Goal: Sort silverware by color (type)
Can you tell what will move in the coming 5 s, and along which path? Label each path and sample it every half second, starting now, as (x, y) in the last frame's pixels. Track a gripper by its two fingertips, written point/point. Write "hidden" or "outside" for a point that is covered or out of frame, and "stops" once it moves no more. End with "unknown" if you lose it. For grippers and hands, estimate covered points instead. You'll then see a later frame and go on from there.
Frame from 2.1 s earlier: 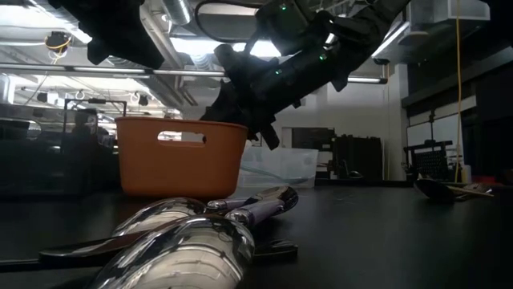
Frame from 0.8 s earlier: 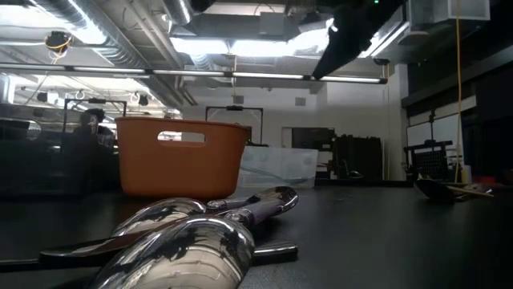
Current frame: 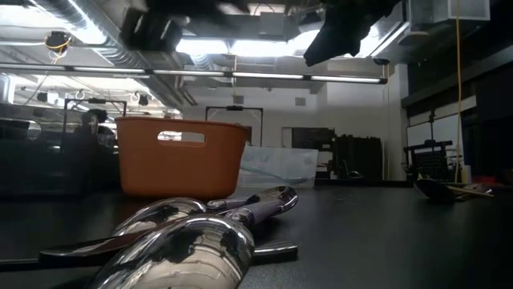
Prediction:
purple-handled spoon: (181, 213) (181, 213) (181, 213) (181, 213) (181, 213) (181, 213) (182, 213) (185, 214) (180, 215) (161, 215) (141, 207)
robot's left gripper: (238, 29)/(245, 16) (154, 150)/(163, 143) (212, 169)/(240, 149) (203, 188)/(224, 178) (208, 201)/(228, 192) (212, 199)/(232, 191) (215, 200)/(234, 191) (202, 236)/(223, 229) (190, 239)/(202, 236) (175, 239)/(184, 238) (171, 201)/(178, 200)

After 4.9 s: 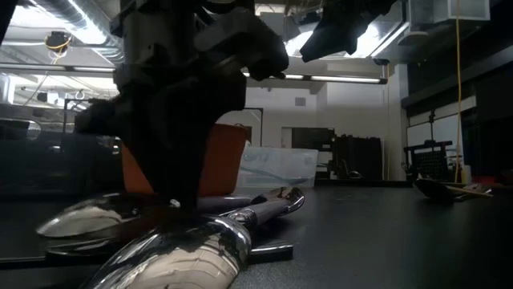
purple-handled spoon: (138, 213) (154, 186) (149, 180) (206, 205) (205, 205) (207, 205) (215, 205) stops
orange basket: (182, 158) (197, 159) (197, 159) (197, 159) (197, 159) (198, 159) (203, 159) stops
purple-handled spoon: (188, 246) (188, 246) (188, 246) (201, 246) stops
silver spoon: (186, 226) (186, 226) (186, 226) (210, 227) stops
robot's left gripper: (173, 211)/(181, 210) (185, 174)/(192, 172) (170, 162)/(175, 160) (219, 158)/(219, 158) (236, 172)/(252, 165) (225, 190)/(249, 183) (218, 205)/(242, 200) (220, 205)/(245, 199) (217, 204)/(244, 198) (226, 199)/(253, 192) (222, 216)/(246, 211)

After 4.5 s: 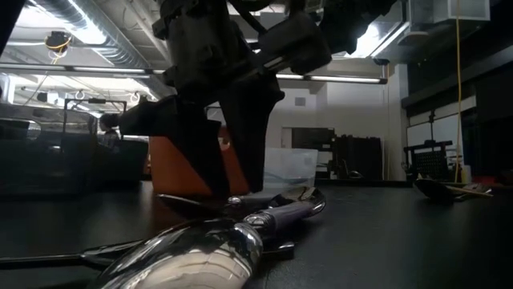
purple-handled spoon: (217, 206) (215, 205) (213, 205) (195, 194) (216, 96) (223, 95) (230, 94) hidden hidden hidden hidden
robot's left gripper: (226, 199)/(253, 192) (222, 216)/(246, 211) (227, 214)/(233, 213) (212, 199)/(218, 199) (220, 102)/(224, 101) (229, 81)/(229, 82) (231, 89)/(229, 90) (207, 113)/(204, 112) (189, 143)/(184, 142) (188, 166)/(180, 166) (183, 169)/(173, 169)
robot's right gripper: (302, 56)/(304, 60) (302, 55)/(304, 60) (302, 55)/(304, 60) (302, 55)/(304, 60) (317, 52)/(318, 54) (331, 29)/(333, 32) (337, 37)/(338, 40) stops

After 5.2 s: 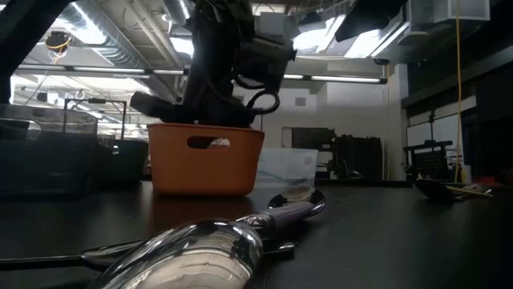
robot's left gripper: (185, 167)/(175, 167) (219, 131)/(212, 131) (223, 65)/(220, 64) (207, 54)/(206, 52) (209, 80)/(207, 78) (212, 78)/(211, 77) (214, 78)/(213, 76) (219, 74)/(218, 73) stops
robot's right gripper: (336, 37)/(337, 40) (343, 45)/(346, 46) (366, 76)/(370, 76) (408, 120)/(414, 120) (439, 154)/(446, 153) (448, 178)/(455, 176) (448, 186)/(456, 184) (445, 185)/(453, 183) (450, 191)/(458, 189) (445, 196)/(453, 193) (447, 195)/(448, 194)

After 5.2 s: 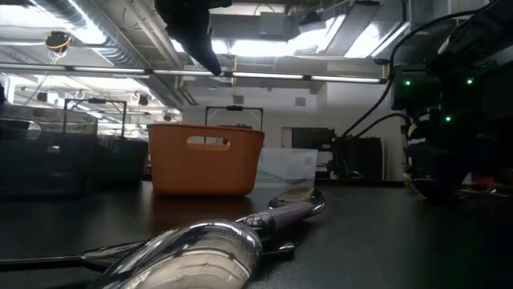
gold spoon: (447, 186) (406, 160) (365, 134) (328, 104) (309, 57) (303, 31) (305, 24) (305, 24) (305, 24) (302, 26) (299, 32)
robot's left gripper: (219, 74)/(218, 73) (219, 74)/(218, 73) (219, 78)/(219, 76) (219, 84)/(221, 82) (252, 58)/(256, 51) (269, 41)/(273, 31) (291, 36)/(295, 25) (296, 37)/(301, 25) (306, 38)/(311, 26) (307, 37)/(307, 36) (306, 37)/(307, 36)
robot's right gripper: (448, 195)/(448, 195) (422, 177)/(423, 177) (373, 147)/(373, 146) (333, 115)/(332, 115) (305, 65)/(305, 65) (302, 35)/(301, 35) (302, 39)/(302, 39) stops

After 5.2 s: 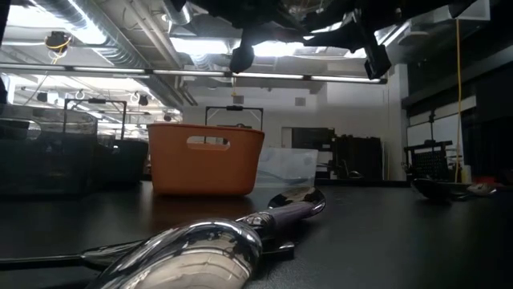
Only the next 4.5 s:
gold spoon: (298, 35) (289, 64) (249, 104) hidden hidden hidden hidden hidden hidden hidden
robot's left gripper: (306, 38)/(307, 37) (291, 68)/(291, 67) (242, 116)/(243, 115) (189, 136)/(190, 136) (176, 158)/(178, 158) stops
robot's right gripper: (303, 42)/(300, 34) (308, 54)/(304, 42) (323, 69)/(321, 59) (332, 84)/(329, 75) (332, 84)/(329, 75) (332, 84)/(329, 75) (332, 85)/(330, 77) (361, 114)/(366, 113) (407, 146)/(420, 149) (439, 156)/(456, 158)

